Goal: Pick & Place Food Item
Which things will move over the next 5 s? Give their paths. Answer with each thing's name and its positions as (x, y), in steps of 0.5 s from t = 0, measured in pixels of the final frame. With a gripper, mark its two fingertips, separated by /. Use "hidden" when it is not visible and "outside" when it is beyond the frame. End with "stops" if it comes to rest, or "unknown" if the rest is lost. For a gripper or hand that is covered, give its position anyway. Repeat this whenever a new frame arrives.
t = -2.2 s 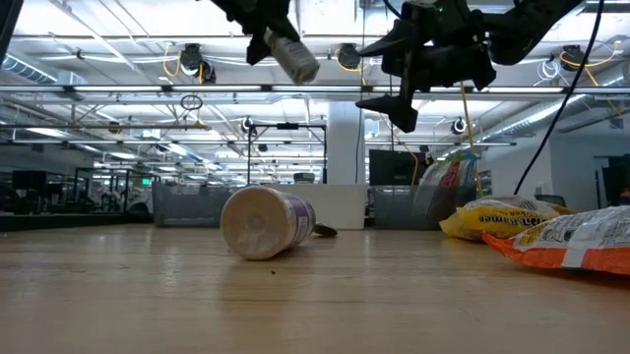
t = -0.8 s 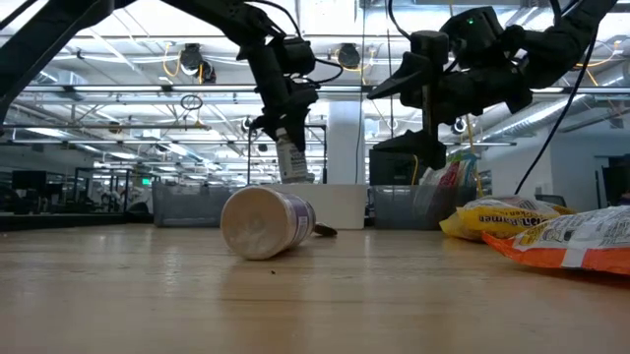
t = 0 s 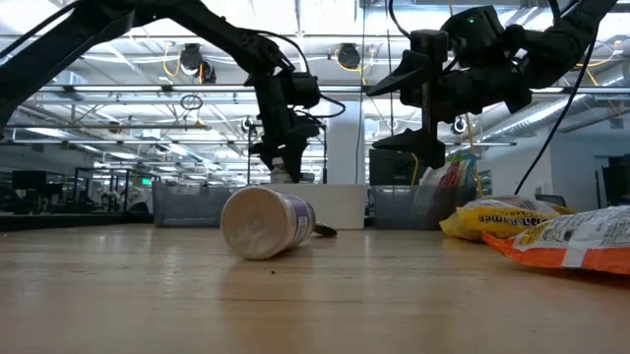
spice bottle with white label: (285, 187) (285, 190) (286, 194) (287, 197) stops
robot's left gripper: (285, 183)/(297, 180) (286, 194)/(298, 192) (286, 195)/(298, 192) (287, 194)/(301, 191) (288, 186)/(303, 182) (311, 120)/(325, 108) (305, 73)/(311, 58) (238, 34)/(236, 13) (217, 15)/outside stops
robot's right gripper: (366, 97)/(372, 146) (367, 97)/(372, 146) (367, 97)/(372, 146) (367, 97)/(372, 146) (367, 97)/(372, 146) (367, 98)/(373, 147) (357, 108)/(370, 150) stops

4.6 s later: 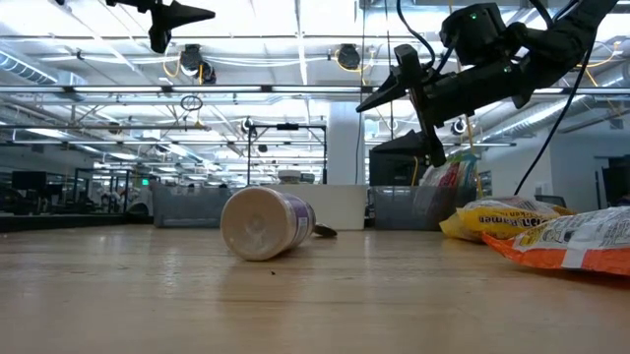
robot's left gripper: (217, 15)/outside (217, 15)/outside (217, 15)/outside (217, 15)/outside (217, 15)/outside (217, 15)/outside (219, 10)/outside outside outside (245, 14)/outside (236, 37)/(233, 15)
robot's right gripper: (356, 112)/(372, 150) (356, 112)/(372, 150) (356, 112)/(372, 150) (356, 112)/(372, 150) (356, 110)/(371, 148) (354, 93)/(366, 134) (357, 67)/(362, 110) (360, 73)/(368, 113) outside/(344, 15) (324, 17)/(345, 46) (364, 53)/(378, 76)

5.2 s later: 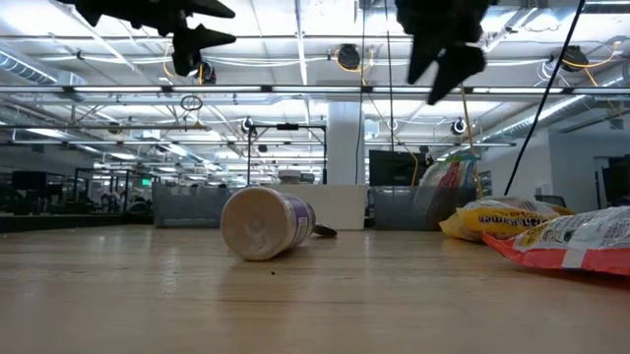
yellow ramen packet: (507, 219) (507, 219) (507, 219) (506, 220) (504, 220) (505, 218) (508, 213) (518, 188) (492, 135) (427, 92) (366, 89)
robot's left gripper: (236, 40)/(235, 17) (262, 82)/(261, 56) (283, 45)/(279, 18) (293, 39)/(291, 13) (294, 35)/(292, 9) (294, 37)/(293, 11) (294, 38)/(293, 13) (294, 41)/(293, 17) (293, 45)/(292, 20) (302, 40)/(301, 14) (334, 33)/(338, 20)
robot's right gripper: (409, 85)/(429, 106) (511, 113)/(543, 126) (554, 164)/(615, 199) (577, 205)/outside (552, 211)/(595, 252) (561, 219)/(580, 238) (562, 214)/(562, 214) (533, 151)/(533, 151) (491, 80)/(491, 80) (414, 32)/(414, 32) (360, 46)/(360, 46)

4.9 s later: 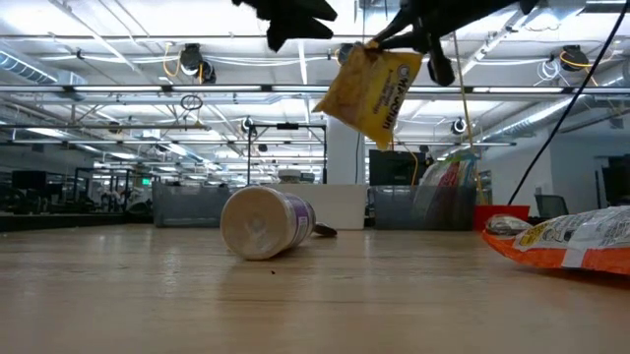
yellow ramen packet: (370, 92) (351, 75) (345, 71) (344, 67) (345, 65) (348, 64) (347, 63) (342, 59) (337, 55) (344, 43) (342, 46)
robot's left gripper: (331, 35)/(333, 18) (336, 29)/(342, 24) (346, 11)/(352, 8) (343, 16)/(349, 14) (338, 21)/(344, 20) (341, 22)/(342, 21) (342, 20)/(343, 20) (343, 18)/(343, 18) (334, 20)/(334, 20) (338, 5)/(338, 5) (336, 7)/(336, 7)
robot's right gripper: (367, 49)/(367, 49) (352, 33)/(352, 33) (349, 30)/(349, 30) (343, 25)/(343, 25) (343, 20)/(343, 20) (343, 19)/(343, 19) (344, 18)/(344, 18) outside/(347, 14) outside outside outside/(373, 8)

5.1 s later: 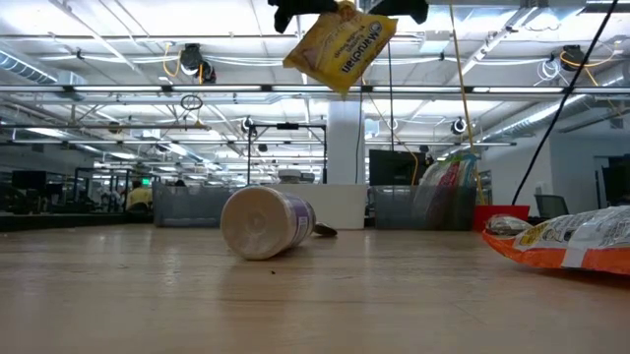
yellow ramen packet: (341, 47) (342, 45) (343, 43) (344, 42) (346, 42) (352, 50) (365, 73) (382, 111) (399, 150) (407, 170) (411, 183)
robot's left gripper: (336, 8)/(336, 8) (337, 5)/(337, 5) (338, 3)/(338, 3) outside outside (328, 18)/(332, 8) (279, 22)/(285, 10) (266, 38)/(270, 24) (281, 49)/(283, 33) (295, 35)/(296, 18) (294, 36)/(297, 20)
robot's right gripper: outside/(368, 16) (359, 12)/(363, 32) (363, 13)/(365, 28) (364, 19)/(365, 23) (363, 19)/(363, 19) (363, 19)/(363, 19) (370, 45)/(370, 45) (392, 91)/(392, 91) (400, 127)/(400, 127) (410, 142)/(410, 142) (414, 159)/(414, 159)

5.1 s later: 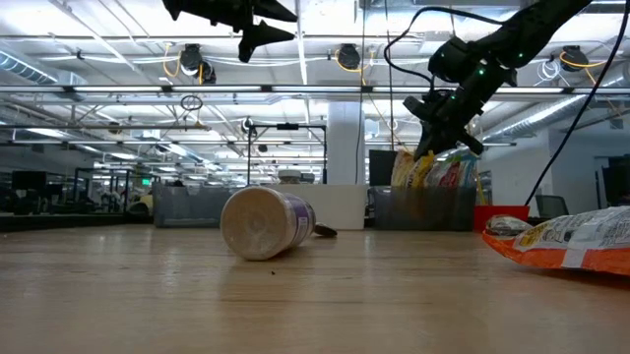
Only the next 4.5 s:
robot's left gripper: (294, 36)/(297, 19) (294, 37)/(297, 20) (296, 31)/(298, 14) (296, 31)/(299, 14) (298, 28)/(300, 11) (298, 28)/(300, 11) (297, 29)/(299, 12) (282, 2)/outside (282, 14)/outside (269, 45)/(261, 14)
robot's right gripper: (415, 161)/(415, 161) (420, 166)/(420, 166) (423, 167)/(423, 167) (425, 169)/(425, 169) (425, 169)/(425, 169) (421, 166)/(424, 167) (421, 163)/(424, 165) (406, 118)/(408, 122) (365, 71)/(367, 75) (322, 25)/(323, 32)

